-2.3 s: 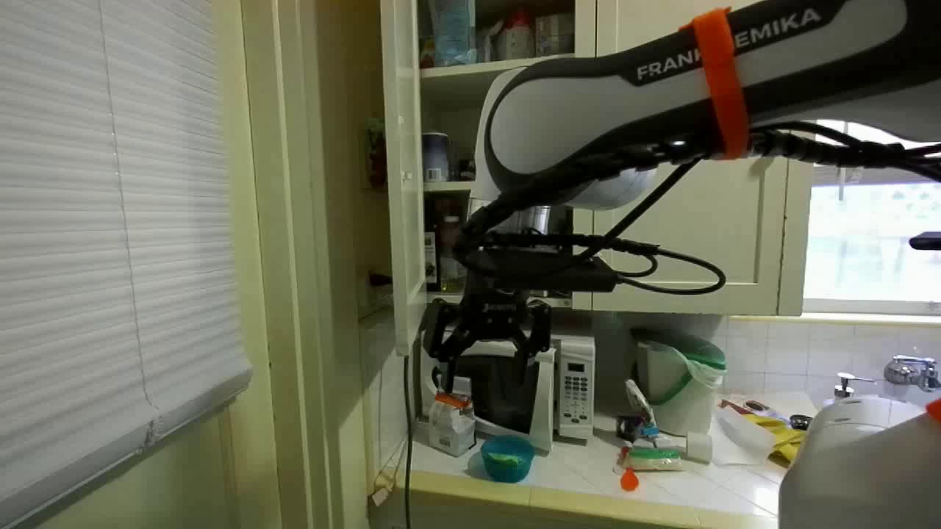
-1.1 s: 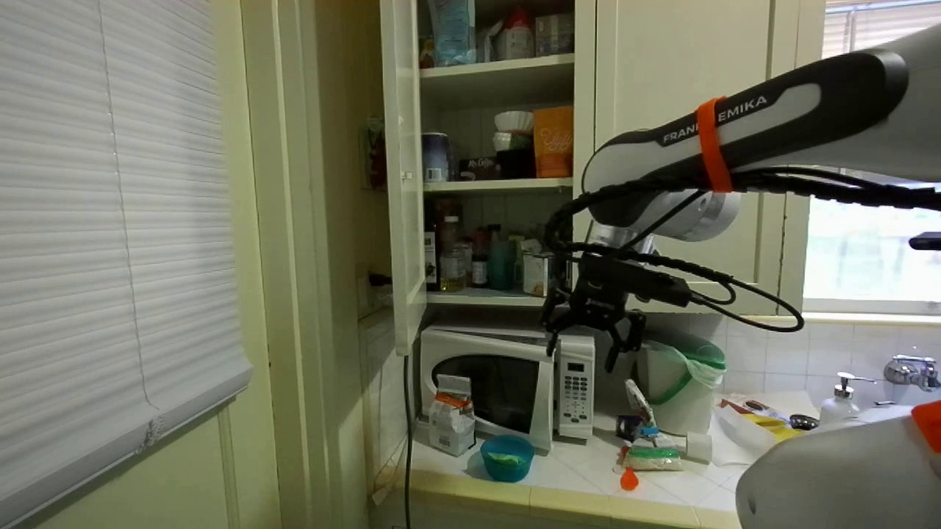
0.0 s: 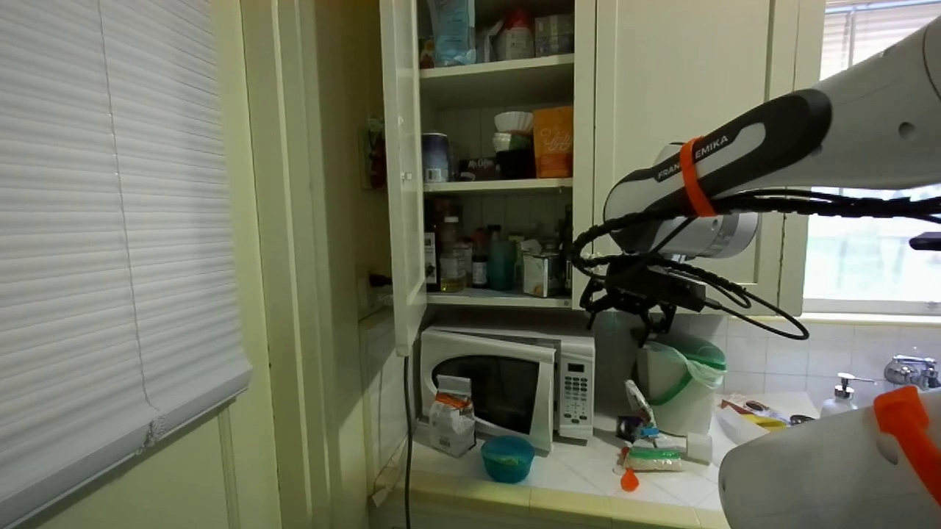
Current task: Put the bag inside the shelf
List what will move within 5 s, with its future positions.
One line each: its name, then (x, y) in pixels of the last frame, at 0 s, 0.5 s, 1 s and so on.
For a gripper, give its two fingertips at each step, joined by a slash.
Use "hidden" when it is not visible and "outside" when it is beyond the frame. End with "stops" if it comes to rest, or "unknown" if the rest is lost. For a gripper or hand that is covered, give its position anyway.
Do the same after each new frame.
clear zip bag with green stripe and blue clip: (647, 442) (647, 442) (647, 442) (647, 442) (647, 442) (647, 442) (647, 442) (647, 443) (646, 443) (643, 437) (638, 425)
gripper: (638, 346)/(591, 331) (647, 362)/(602, 350) (646, 387)/(604, 378) (651, 398)/(610, 391) (655, 397)/(614, 391) (658, 403)/(619, 396) (659, 405)/(628, 402) (636, 413)/(628, 412) (633, 411)/(633, 411) (636, 399)/(635, 399) (635, 385)/(634, 385)

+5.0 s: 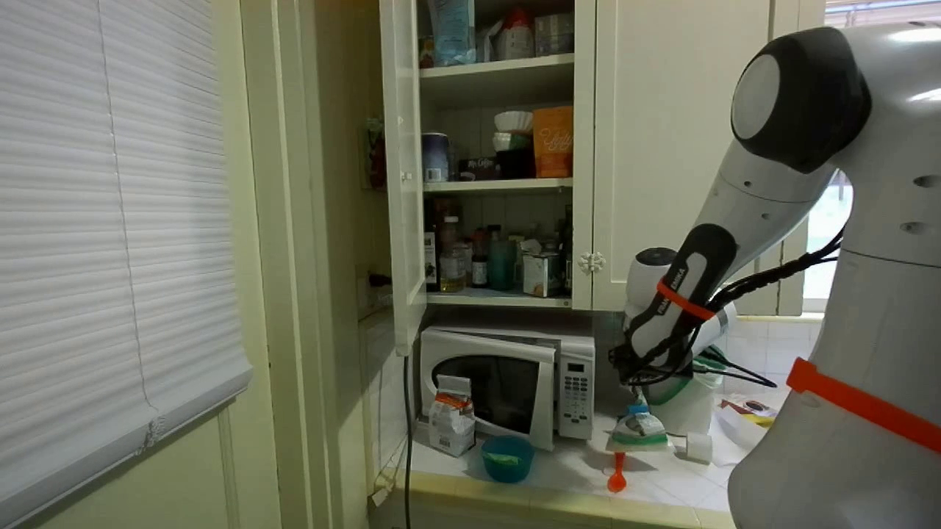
clear zip bag with green stripe and blue clip: (638, 425) (621, 396) (603, 368) (588, 345) (587, 343) (570, 322) (552, 299) (533, 277) (517, 267) (506, 266) (499, 267)
gripper: (635, 385)/(634, 385) (625, 365)/(624, 365) (600, 325)/(599, 325) (588, 307)/(588, 307) (583, 304)/(582, 304) (567, 283)/(566, 283) (548, 262)/(548, 261) (533, 239)/(532, 239) (519, 226)/(519, 226) (503, 230)/(503, 230) (501, 231)/(500, 231)

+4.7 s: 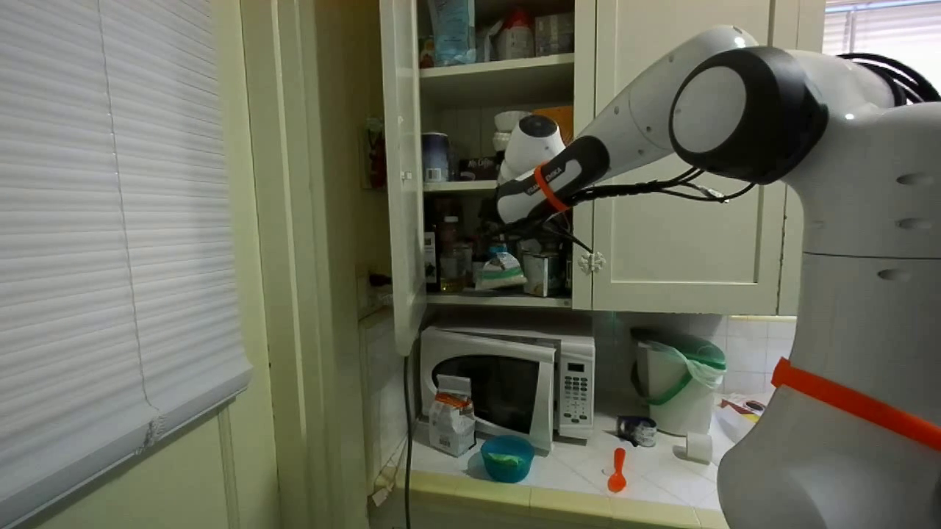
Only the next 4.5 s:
gripper: (501, 230)/(500, 230) (501, 232)/(500, 232) (503, 238)/(501, 237) (506, 241)/(487, 233) (509, 237)/(480, 225) (512, 243)/(481, 233) (518, 253)/(485, 246) (532, 260)/(496, 257) (550, 263)/(512, 263) (554, 269)/(516, 270)

